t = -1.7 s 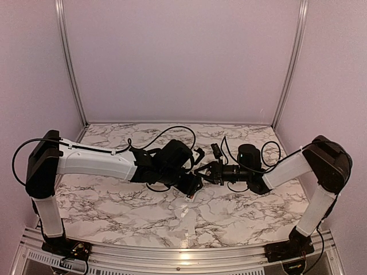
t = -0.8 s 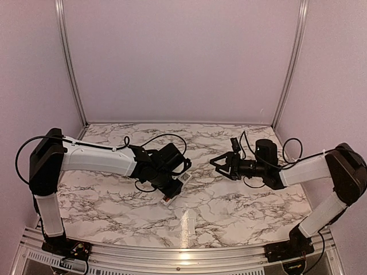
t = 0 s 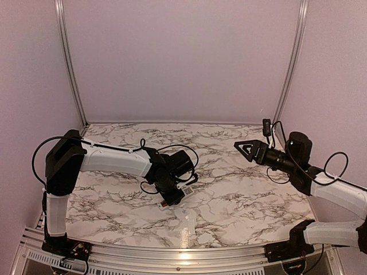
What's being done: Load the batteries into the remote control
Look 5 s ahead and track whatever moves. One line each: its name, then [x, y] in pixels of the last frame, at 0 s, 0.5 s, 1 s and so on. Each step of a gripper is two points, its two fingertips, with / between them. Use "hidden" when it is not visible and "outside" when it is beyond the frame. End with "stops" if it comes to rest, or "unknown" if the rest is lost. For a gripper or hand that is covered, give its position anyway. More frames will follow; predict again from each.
white battery cover: [192, 226] [192, 226] [192, 226] [192, 226] [192, 226] [186, 224] [184, 211] [183, 199] [184, 195] [185, 191] [184, 183]
robot's left gripper: [173, 197]/[178, 204] [176, 196]/[184, 211] [190, 207]/[191, 214] [191, 214]/[192, 218] [192, 219]/[192, 220] [190, 220]/[190, 220] [182, 207]/[182, 207] [180, 191]/[180, 191] [182, 184]/[182, 184] [181, 184]/[181, 184] [180, 182]/[180, 182]
robot's right gripper: [235, 144]/[244, 147] [235, 150]/[244, 151] [234, 155]/[242, 154] [234, 160]/[244, 160] [242, 156]/[251, 158] [241, 159]/[250, 161] [236, 168]/[243, 170] [216, 183]/[220, 184] [199, 189]/[201, 191] [188, 189]/[189, 191] [187, 190]/[187, 191]

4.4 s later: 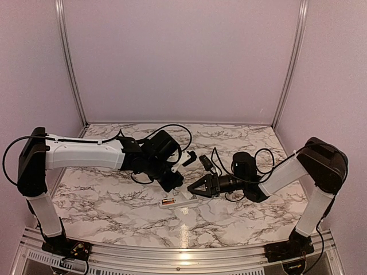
white battery cover: [185, 192] [185, 184] [184, 176] [186, 165] [185, 164] [181, 170] [183, 175] [184, 177] [185, 173] [180, 165] [164, 164]
robot's left gripper: [181, 184]/[181, 184] [180, 182]/[180, 182] [169, 169]/[182, 179] [152, 163]/[164, 168] [160, 167]/[165, 163] [167, 172]/[170, 165] [175, 176]/[177, 171] [180, 179]/[180, 177] [181, 177]/[181, 177] [173, 163]/[173, 163] [156, 164]/[156, 163]
robot's right gripper: [188, 189]/[189, 191] [187, 190]/[187, 191] [186, 188]/[186, 188] [195, 157]/[195, 157] [194, 168]/[194, 168] [190, 173]/[191, 172] [189, 177]/[189, 176] [190, 179]/[190, 178] [189, 189]/[191, 178] [187, 179]/[206, 157] [190, 162]/[210, 140]

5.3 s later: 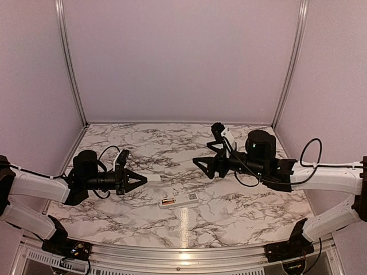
white battery cover: [151, 178] [153, 186] [156, 186] [159, 186] [161, 188] [164, 193] [165, 196] stops
robot's left gripper: [146, 180]/[146, 179] [149, 188]/[149, 188] [152, 188]/[152, 188] [155, 188]/[155, 188] [156, 192]/[156, 192] [158, 195]/[159, 195] [162, 196]/[163, 196] stops
robot's right gripper: [194, 160]/[208, 145] [192, 181]/[201, 176] [191, 189]/[198, 187] [191, 193]/[197, 193] [192, 197]/[197, 197] [191, 202]/[197, 202] [194, 191]/[200, 186] [189, 189]/[196, 176] [184, 195]/[190, 179] [183, 198]/[187, 182] [183, 198]/[187, 183]

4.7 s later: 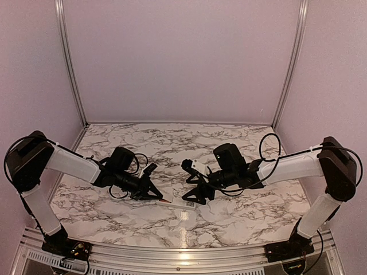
robot's left gripper: [162, 198]/[162, 197] [161, 199]/[162, 198] [158, 202]/[160, 200] [155, 200]/[160, 198] [152, 198]/[158, 197] [153, 196]/[157, 195] [154, 195]/[158, 195] [154, 196]/[157, 196] stops
robot's right gripper: [183, 198]/[187, 183] [183, 198]/[187, 183] [183, 198]/[187, 183] [183, 199]/[187, 183] [183, 199]/[187, 185] [171, 198]/[175, 184] [169, 197]/[172, 186] [169, 198]/[172, 191] [169, 198]/[171, 193] [169, 199]/[171, 193] [169, 200]/[172, 190]

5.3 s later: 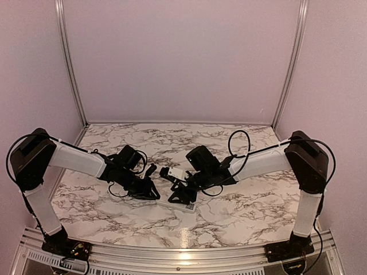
robot's left gripper: [155, 198]/[159, 198] [157, 199]/[160, 199] [158, 198]/[159, 198] [157, 200]/[161, 199] [157, 198]/[161, 198] [155, 197]/[160, 198] [156, 197]/[159, 197] [158, 197]/[160, 197] [159, 198]/[161, 198] [154, 200]/[161, 199] [141, 179]/[157, 179]
robot's right gripper: [169, 201]/[172, 191] [171, 209]/[174, 199] [172, 208]/[174, 200] [172, 207]/[174, 200] [172, 207]/[174, 200] [172, 207]/[174, 200] [172, 207]/[174, 200] [172, 207]/[174, 200] [172, 207]/[174, 200] [172, 207]/[174, 199] [175, 199]/[179, 181]

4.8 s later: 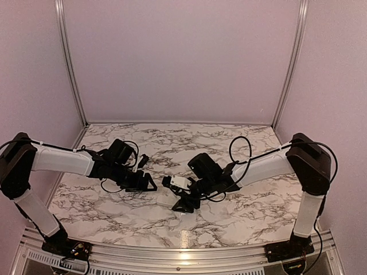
white remote control: [177, 203] [177, 203] [177, 203] [177, 203] [177, 203] [178, 202] [178, 201] [184, 184] [194, 154] stops
white battery cover: [166, 201] [166, 201] [166, 201] [166, 201] hidden hidden hidden hidden [182, 164] stops
robot's left gripper: [145, 190]/[157, 189] [141, 167]/[155, 171] [166, 180]/[173, 199] [168, 194]/[170, 213] [170, 197]/[170, 207] [171, 198]/[172, 207] [178, 198]/[179, 207] [184, 191]/[185, 199] [193, 152]/[194, 161] [194, 150]/[194, 158] [194, 148]/[194, 157]
robot's right gripper: [174, 209]/[176, 194] [185, 174]/[196, 153] [196, 162]/[212, 146] [204, 158]/[218, 144] [212, 159]/[224, 147] [216, 160]/[225, 150] [215, 161]/[224, 151] [217, 160]/[225, 150] [212, 151]/[213, 135] [203, 152]/[200, 137] [198, 148]/[196, 141]

